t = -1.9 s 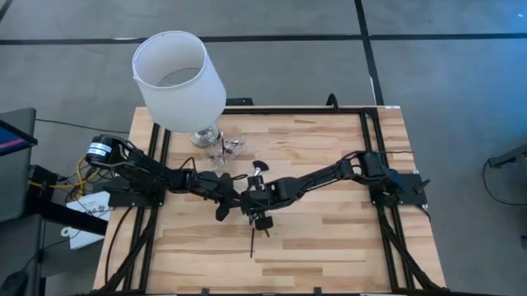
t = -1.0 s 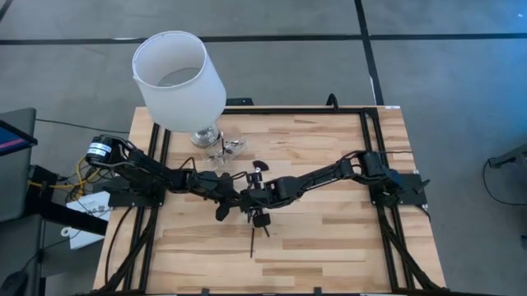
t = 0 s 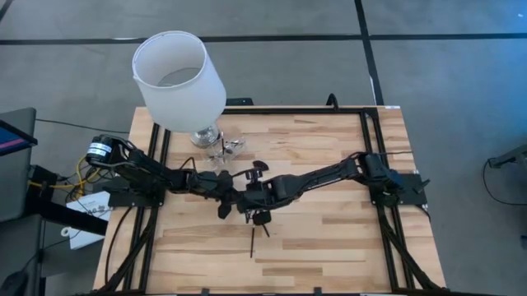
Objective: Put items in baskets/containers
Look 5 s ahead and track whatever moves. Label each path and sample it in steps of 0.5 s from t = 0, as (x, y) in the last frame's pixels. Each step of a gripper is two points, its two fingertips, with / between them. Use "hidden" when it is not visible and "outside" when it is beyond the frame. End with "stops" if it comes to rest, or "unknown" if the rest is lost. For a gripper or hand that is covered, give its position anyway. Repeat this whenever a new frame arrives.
thin makeup brush: (245, 198) (243, 191) (240, 184) (237, 180) (238, 180) (238, 177) (236, 169) (232, 157) (226, 153) (219, 158) (216, 157)
robot's left gripper: (245, 198)/(245, 198) (245, 190)/(245, 191) (230, 185)/(230, 186) (231, 181)/(231, 181) (233, 181)/(233, 182) (233, 180)/(233, 182) (232, 165)/(233, 170) (227, 162)/(228, 166) (228, 165)/(229, 166) (222, 171)/(222, 172) (222, 171)/(222, 171)
robot's right gripper: (248, 197)/(247, 192) (282, 172)/(283, 166) (265, 193)/(265, 188) (245, 180)/(245, 175) (239, 185)/(238, 180) (238, 179)/(238, 178) (248, 160)/(248, 160) (236, 143)/(237, 142) (220, 147)/(220, 146) (214, 154)/(214, 154) (211, 157)/(212, 154)

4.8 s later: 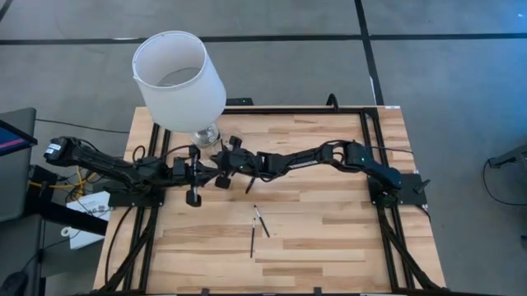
thin makeup brush: (262, 221) (262, 221) (262, 221) (262, 221) (262, 221) (261, 220) (256, 212) (250, 205) (240, 209) (237, 209) (235, 209)
robot's left gripper: (222, 171)/(222, 171) (222, 171)/(222, 171) (222, 172)/(222, 172) (222, 172)/(222, 172) (222, 171)/(222, 171) (222, 171)/(222, 171) (222, 172)/(222, 172) (236, 201)/(235, 206) (237, 203)/(236, 211) stops
robot's right gripper: (211, 157)/(211, 156) (211, 160)/(213, 153) (258, 166)/(261, 157) (267, 219)/(271, 213) (260, 223)/(265, 217) (261, 219)/(265, 216) (261, 213)/(262, 213) (253, 203)/(254, 202) (243, 211)/(243, 210) (240, 211)/(240, 210) (238, 211)/(238, 210)

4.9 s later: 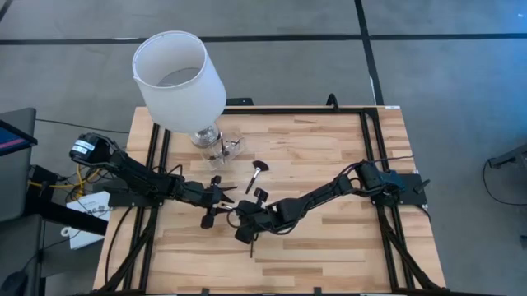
thin makeup brush: (235, 209) (235, 209) (236, 206) (231, 183) (207, 152) stops
robot's left gripper: (234, 204)/(233, 211) (233, 209)/(233, 211) (234, 206)/(234, 207) (225, 183)/(225, 184) (203, 156)/(204, 157) (200, 154)/(200, 156) (202, 154)/(202, 155) (201, 160)/(201, 161) (202, 156)/(202, 157) stops
robot's right gripper: (238, 211)/(238, 210) (238, 211)/(238, 210) (238, 208)/(239, 205) (255, 183)/(256, 179) (272, 159)/(274, 155) (273, 151)/(274, 148) (271, 152)/(273, 148) (269, 156)/(270, 153) (265, 159)/(267, 155) stops

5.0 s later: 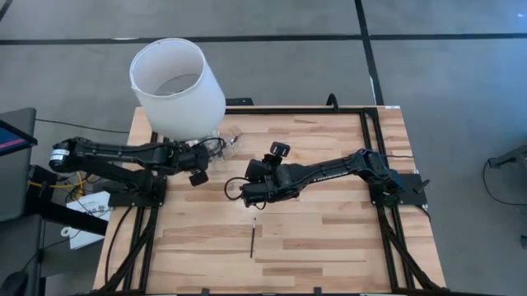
robot's left gripper: (202, 154)/(202, 155) (203, 158)/(203, 159) (202, 158)/(202, 159) (203, 162)/(203, 164) (199, 160)/(199, 161) (198, 161)/(198, 162) (197, 159)/(198, 161) (202, 155)/(203, 159) (198, 161)/(200, 164) (191, 165)/(192, 169) (184, 171)/(188, 178)
robot's right gripper: (264, 159)/(266, 155) (264, 159)/(265, 155) (264, 159)/(265, 155) (264, 159)/(265, 155) (263, 163)/(265, 159) (261, 163)/(263, 159) (260, 163)/(261, 159) (248, 163)/(250, 160) (255, 164)/(255, 162) (273, 148)/(275, 145) (272, 154)/(273, 151)

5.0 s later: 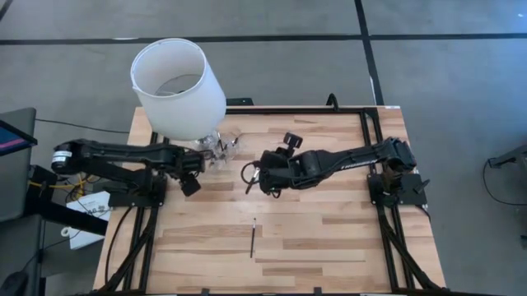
thin makeup brush: (207, 153) (207, 148) (207, 144) (206, 144) (206, 148) (206, 154) (206, 155) (206, 157) hidden (215, 215) (216, 216)
robot's left gripper: (184, 171)/(188, 178) (181, 166)/(188, 172) (185, 169)/(189, 172) (189, 166)/(193, 169) (191, 173)/(194, 176) (201, 175)/(204, 178) (199, 173)/(203, 175) (201, 178)/(202, 179) (201, 201)/(202, 201) (208, 218)/(208, 219) (213, 219)/(213, 219)
robot's right gripper: (272, 154)/(273, 151) (269, 159)/(270, 156) (269, 159)/(270, 156) (268, 158)/(269, 155) (267, 159)/(268, 156) (267, 159)/(268, 156) (266, 160)/(267, 158) (266, 163)/(267, 160) (262, 180)/(263, 178) (235, 219)/(234, 217) (226, 224)/(224, 217)

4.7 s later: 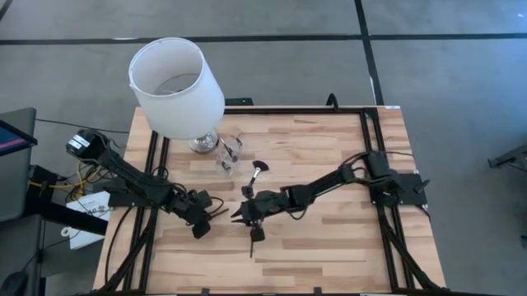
thin makeup brush: (215, 215) (217, 217) (219, 218) (220, 217) (228, 212) (248, 200) (259, 189) (247, 184) (235, 186) stops
robot's left gripper: (210, 218)/(210, 219) (214, 219)/(214, 220) (216, 220)/(216, 221) (217, 219)/(217, 220) (219, 216)/(219, 218) (223, 184)/(224, 188) (227, 181)/(230, 189) (234, 177)/(235, 188) (234, 182)/(235, 191) (234, 183)/(234, 188) (233, 183)/(234, 184)
robot's right gripper: (232, 221)/(232, 218) (224, 224)/(222, 216) (225, 218)/(223, 211) (225, 219)/(224, 216) (226, 217)/(225, 216) (244, 199)/(244, 198) (262, 189)/(262, 188) (257, 182)/(257, 182) (240, 187)/(239, 186) stops

